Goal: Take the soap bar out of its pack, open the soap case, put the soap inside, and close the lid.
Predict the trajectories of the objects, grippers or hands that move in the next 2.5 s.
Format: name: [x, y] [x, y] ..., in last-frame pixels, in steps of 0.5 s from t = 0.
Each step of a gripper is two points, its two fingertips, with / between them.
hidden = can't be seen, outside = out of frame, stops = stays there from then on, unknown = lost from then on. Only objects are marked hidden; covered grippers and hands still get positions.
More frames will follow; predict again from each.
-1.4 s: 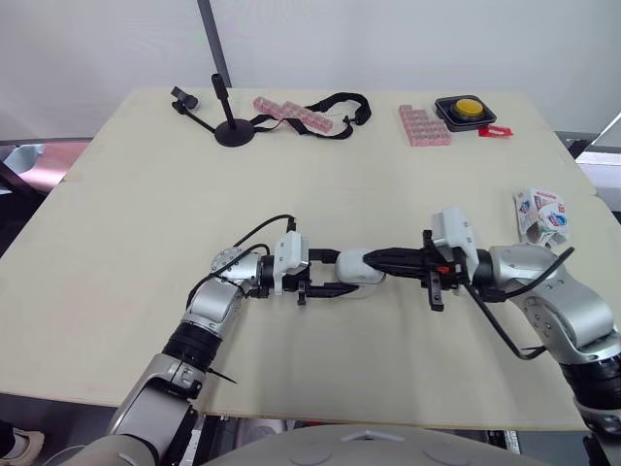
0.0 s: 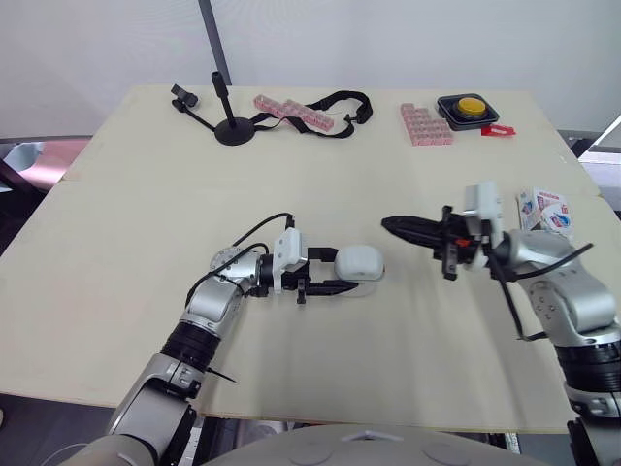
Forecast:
white soap case: [358, 270] [341, 272] [338, 283] [340, 285] [339, 284] [335, 285]
left gripper: [359, 284]/[356, 258] [344, 278]/[340, 265] [344, 279]/[340, 276] [347, 282]/[343, 280] [332, 283]/[323, 274] [306, 279]/[291, 261]
right gripper: [381, 220]/[381, 223] [405, 249]/[403, 274] [403, 252]/[402, 304] [401, 256]/[400, 309] [403, 253]/[401, 303] [406, 249]/[402, 297]

